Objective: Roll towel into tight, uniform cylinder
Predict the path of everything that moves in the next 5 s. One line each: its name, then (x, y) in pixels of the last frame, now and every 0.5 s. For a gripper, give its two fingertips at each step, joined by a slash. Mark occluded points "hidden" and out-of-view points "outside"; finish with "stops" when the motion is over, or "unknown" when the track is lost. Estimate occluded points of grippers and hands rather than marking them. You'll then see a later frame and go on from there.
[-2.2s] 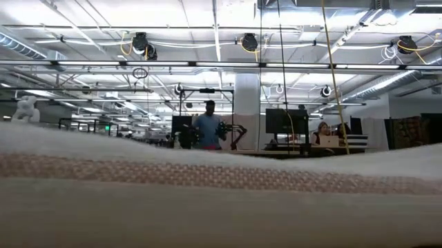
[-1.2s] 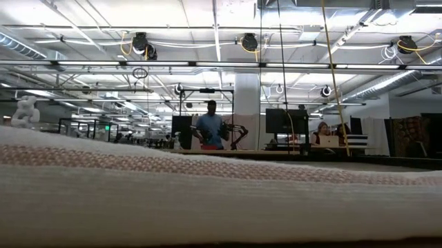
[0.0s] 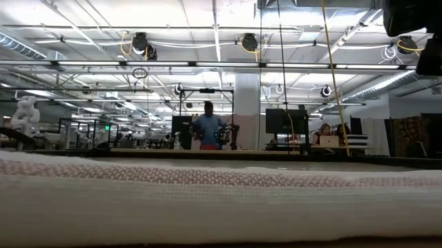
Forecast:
robot's right gripper: outside outside (424, 38)/(419, 48) (421, 39)/(416, 50) (398, 45)/(395, 54) (398, 45)/(395, 54) (398, 45)/(394, 55) (398, 46)/(394, 55) (404, 43)/(399, 52) (408, 40)/(403, 50) (397, 44)/(393, 54)

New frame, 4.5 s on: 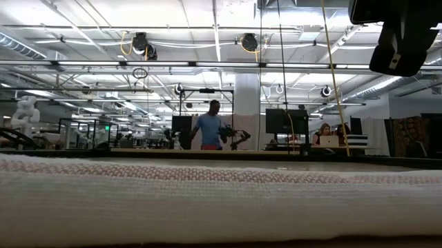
white towel with red stripes: (221, 204) (221, 204) (221, 192) (221, 194) (221, 194) (221, 194) (221, 194) (221, 194) (221, 196) (221, 186) (221, 181)
robot's left gripper: outside outside outside outside (47, 90)/(21, 50) (91, 104)/(84, 67) (61, 106)/(56, 67) (73, 112)/(71, 80) (79, 112)/(76, 81) (79, 113)/(76, 82) (90, 136)/(79, 116)
robot's right gripper: (408, 40)/(403, 50) (397, 44)/(393, 54) (389, 46)/(386, 55) (379, 48)/(376, 57) (312, 52)/(311, 62) (270, 97)/(263, 119) (236, 128)/(230, 145) (243, 150)/(235, 165) (242, 182)/(238, 189) (213, 138)/(213, 139) (224, 134)/(224, 134)

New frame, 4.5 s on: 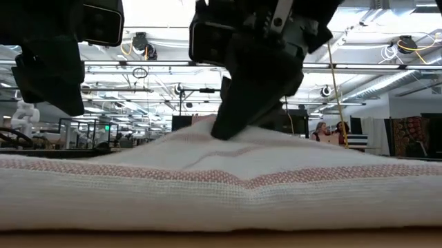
white towel with red stripes: (221, 186) (221, 181) (221, 176) (221, 172) (221, 172) (221, 172) (221, 173) (221, 175) (221, 180) stops
robot's left gripper: (79, 113)/(76, 82) (90, 136)/(79, 116) (84, 162)/(65, 149) (60, 164)/(59, 164) (123, 101)/(120, 93) (155, 129)/(149, 112) (146, 155)/(135, 140) (86, 180)/(78, 174) (58, 179)/(56, 177) (28, 186)/(26, 184) (33, 177)/(32, 175)
robot's right gripper: (213, 138)/(213, 139) (224, 134)/(224, 134) (219, 135)/(219, 135) (215, 138)/(215, 139) (213, 138)/(213, 138) (214, 140)/(214, 140) (211, 139)/(211, 139) (214, 140)/(214, 140) (219, 145)/(218, 147) (328, 142)/(318, 148) (369, 186)/(362, 187)

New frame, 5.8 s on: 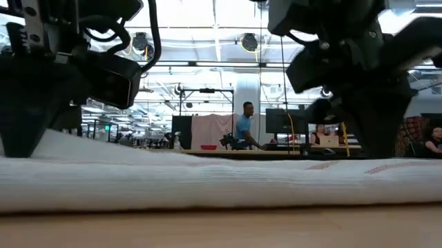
robot's left gripper: (17, 159)/(16, 156) (42, 139)/(40, 123) outside outside outside outside outside (83, 106)/(78, 85) (66, 197)/(54, 188) (26, 107)/(14, 83) outside
robot's right gripper: (380, 165)/(380, 165) (387, 191)/(386, 191) (382, 190)/(381, 190) (383, 187)/(383, 187) (355, 122)/(355, 122) (382, 181)/(382, 182) (389, 191)/(388, 191) (316, 112)/(316, 112) (273, 73)/(273, 73) (284, 77)/(284, 77) (326, 116)/(326, 116)

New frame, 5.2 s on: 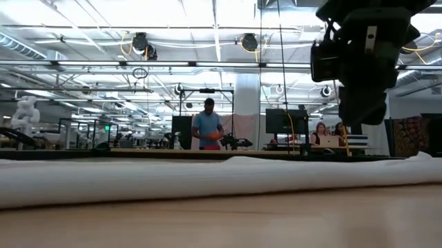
white towel with red stripes: (211, 179) (209, 179) (207, 179) (179, 176) (162, 174) (157, 174) (143, 173) (130, 173) stops
robot's left gripper: outside outside outside (98, 102)/(98, 99) (188, 69)/(189, 68) (202, 69)/(203, 67) (196, 74)/(197, 73) (183, 88)/(184, 87) (173, 83)/(173, 82) (173, 140)/(173, 140) (183, 100)/(185, 97)
robot's right gripper: (345, 124)/(345, 124) (408, 141)/(408, 141) (416, 182)/(416, 182) (329, 168)/(329, 168) (337, 136)/(337, 136) (335, 159)/(335, 159) (286, 163)/(286, 163) (254, 131)/(254, 131) (271, 115)/(271, 115) (300, 118)/(300, 118) (273, 134)/(273, 134)

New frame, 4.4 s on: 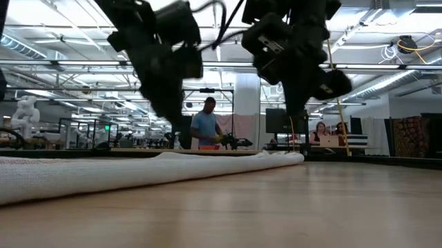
white towel with red stripes: (128, 173) (128, 173) (128, 173) (128, 173) (126, 173) (118, 173) (110, 172) (106, 172) stops
robot's left gripper: (182, 129)/(182, 128) (184, 99)/(185, 98) (182, 99)/(186, 93) (182, 98)/(187, 92) (181, 97)/(186, 91) (176, 100)/(182, 95) (176, 100)/(181, 94) (158, 104)/(162, 99) (149, 121)/(149, 114) (112, 148)/(114, 139) (44, 128)/(56, 94)
robot's right gripper: (290, 116)/(290, 116) (281, 134)/(281, 134) (259, 119)/(261, 121) (266, 141)/(271, 144) (269, 157)/(273, 159) (257, 161)/(257, 162) (237, 145)/(237, 145) (246, 123)/(251, 126) (248, 91)/(257, 99) (295, 40)/(305, 48) outside

